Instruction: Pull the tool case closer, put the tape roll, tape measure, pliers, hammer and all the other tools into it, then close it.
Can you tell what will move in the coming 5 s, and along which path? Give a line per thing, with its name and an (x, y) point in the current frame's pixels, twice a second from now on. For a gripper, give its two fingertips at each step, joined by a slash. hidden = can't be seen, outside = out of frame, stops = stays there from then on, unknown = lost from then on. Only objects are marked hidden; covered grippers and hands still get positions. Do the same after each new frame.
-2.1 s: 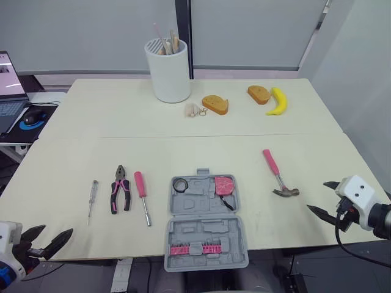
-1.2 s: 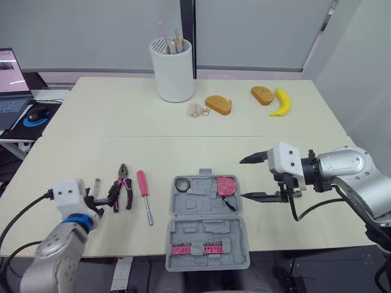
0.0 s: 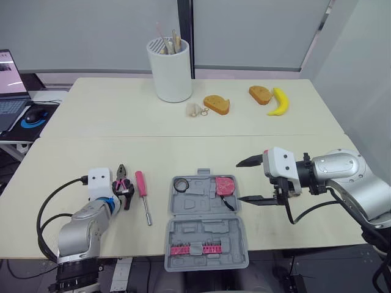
pink and black pliers: (121, 189) (121, 187) (105, 171) (187, 178) (208, 189) (207, 190) (206, 190) (204, 190) (204, 193) (201, 199) (195, 201)
left gripper: (108, 190)/(132, 188) (112, 189)/(128, 187) (99, 171)/(114, 170) (190, 171)/(190, 187) (211, 181)/(208, 198) (211, 183)/(208, 200) (209, 182)/(206, 202) (189, 184)/(185, 213) (156, 191)/(152, 223) (149, 194)/(146, 226) (153, 191)/(152, 223)
right gripper: (236, 166)/(237, 198) (235, 165)/(236, 198) (236, 165)/(236, 199) (262, 175)/(258, 209) (230, 175)/(224, 206) (217, 178)/(216, 203) (216, 186)/(215, 196) (218, 185)/(217, 195) (220, 188)/(219, 196) (215, 194)/(214, 200) (208, 196)/(207, 203)

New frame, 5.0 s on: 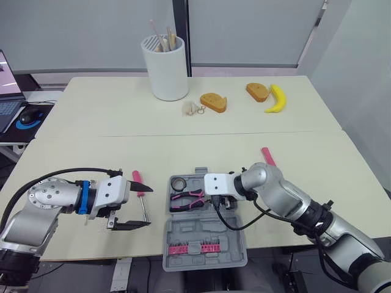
pink and black pliers: (195, 201) (195, 202) (194, 202) (195, 202) (196, 202) (196, 202) (197, 201) (200, 194) (202, 187) (200, 183) (200, 183)
grey tool case: (205, 222) (205, 222) (205, 222) (205, 222) (205, 222) (205, 222) (205, 221) (207, 214) (208, 205) (207, 200) (207, 200)
black tape roll: (180, 185) (180, 185) (180, 185) (180, 185) (180, 185) (180, 185) (181, 184) (184, 178) (187, 171) (185, 167) (185, 167)
pink tape measure: hidden hidden hidden hidden (224, 187) (224, 187) (224, 186) (226, 180) (228, 174) (226, 170) (226, 170)
left gripper: (153, 191)/(152, 223) (155, 188)/(154, 220) (156, 187)/(156, 219) (154, 192)/(154, 220) (147, 204)/(149, 223) (156, 217)/(156, 223) (171, 215)/(171, 216) (177, 205)/(177, 207) (180, 197)/(180, 198) (180, 193)/(180, 195) (180, 193)/(180, 195)
right gripper: (208, 196)/(207, 203) (206, 196)/(206, 203) (201, 197)/(201, 202) (208, 197)/(208, 200) (234, 194)/(234, 196) (248, 206)/(248, 209) (241, 212)/(241, 214) (237, 206)/(237, 208) (236, 198)/(236, 200) (235, 193)/(235, 195) (235, 193)/(235, 194)

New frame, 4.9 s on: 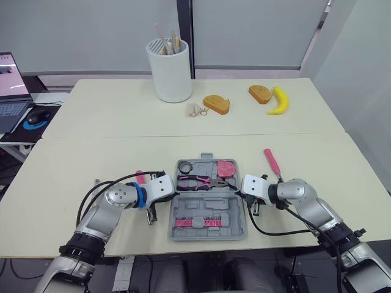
clear tester screwdriver: (92, 199) (92, 199) (92, 199) (92, 199) (92, 199) (92, 199) (92, 199) (93, 200) (117, 213) stops
left gripper: (180, 193)/(180, 195) (180, 192)/(180, 194) (119, 185)/(124, 192) (63, 196)/(79, 208) (33, 204)/(57, 215) (52, 201)/(81, 201) (77, 197)/(98, 194) (92, 195)/(97, 193) (117, 208)/(122, 206) (118, 209)/(126, 208) (115, 181)/(122, 202)
right gripper: (235, 193)/(235, 195) (235, 192)/(235, 193) (276, 181)/(275, 187) (305, 172)/(303, 193) (305, 160)/(302, 191) (253, 152)/(254, 187) (237, 153)/(240, 189) (235, 155)/(238, 192) (236, 161)/(239, 197) (237, 163)/(241, 198) (233, 165)/(235, 202)

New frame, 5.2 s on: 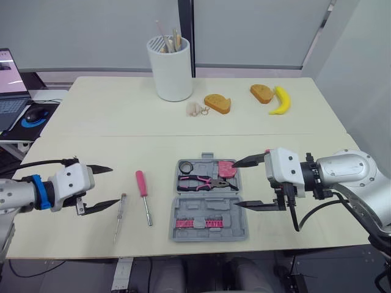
clear tester screwdriver: (119, 214) (119, 214) (119, 213) (120, 211) (120, 210) (120, 210) (121, 210) (122, 208) (123, 204) (124, 201) (118, 203)
left gripper: (114, 170)/(120, 200) (108, 202)/(123, 207) (108, 210)/(126, 210) (111, 213)/(129, 213) (114, 216)/(132, 216) (116, 213)/(130, 214) (119, 209)/(127, 210) (124, 206)/(128, 208) (129, 202)/(131, 206) (134, 199)/(134, 204) (122, 197)/(125, 200)
right gripper: (232, 166)/(233, 204) (226, 173)/(226, 210) (225, 174)/(225, 212) (225, 174)/(226, 212) (225, 174)/(227, 212) (225, 175)/(227, 213) (225, 177)/(228, 215) (222, 177)/(224, 213) (219, 176)/(220, 211) (216, 175)/(216, 209) (206, 176)/(207, 210)

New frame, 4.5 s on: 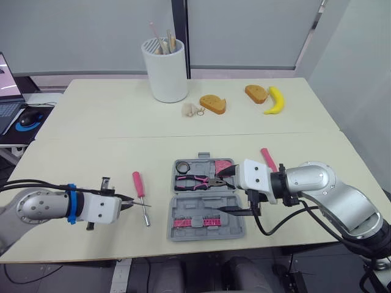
clear tester screwdriver: (124, 201) (118, 203) (115, 203) (118, 202) (118, 202) (118, 202) (131, 200) (162, 194) (188, 195) (199, 201) (200, 200)
left gripper: (134, 199)/(134, 204) (122, 197)/(125, 200) (112, 198)/(121, 199) (105, 203)/(125, 205) (109, 201)/(125, 203) (114, 200)/(124, 201) (130, 196)/(136, 198) (164, 189)/(167, 194) (193, 190)/(193, 196) (204, 199)/(205, 202) (205, 198)/(205, 203)
right gripper: (216, 175)/(216, 209) (206, 176)/(207, 210) (200, 176)/(202, 211) (200, 175)/(202, 211) (197, 175)/(198, 211) (195, 174)/(195, 210) (199, 176)/(200, 212) (214, 182)/(217, 218) (228, 188)/(231, 223) (235, 191)/(236, 226) (235, 191)/(236, 226)

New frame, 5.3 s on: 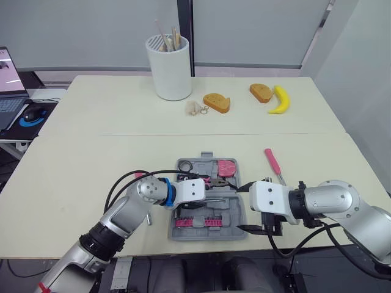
left gripper: (205, 198)/(206, 204) (206, 197)/(206, 201) (201, 198)/(202, 201) (197, 193)/(197, 196) (146, 174)/(146, 176) (97, 202)/(109, 217) (94, 207)/(109, 227) (141, 182)/(149, 211) (172, 184)/(173, 218) (174, 183)/(175, 218) (176, 180)/(177, 215)
right gripper: (235, 191)/(236, 226) (235, 192)/(235, 227) (235, 191)/(234, 226) (236, 188)/(235, 223) (271, 166)/(260, 195) (325, 184)/(307, 205) (334, 183)/(315, 202) (308, 169)/(288, 182) (287, 169)/(273, 176) (285, 176)/(276, 180) (283, 178)/(277, 181)

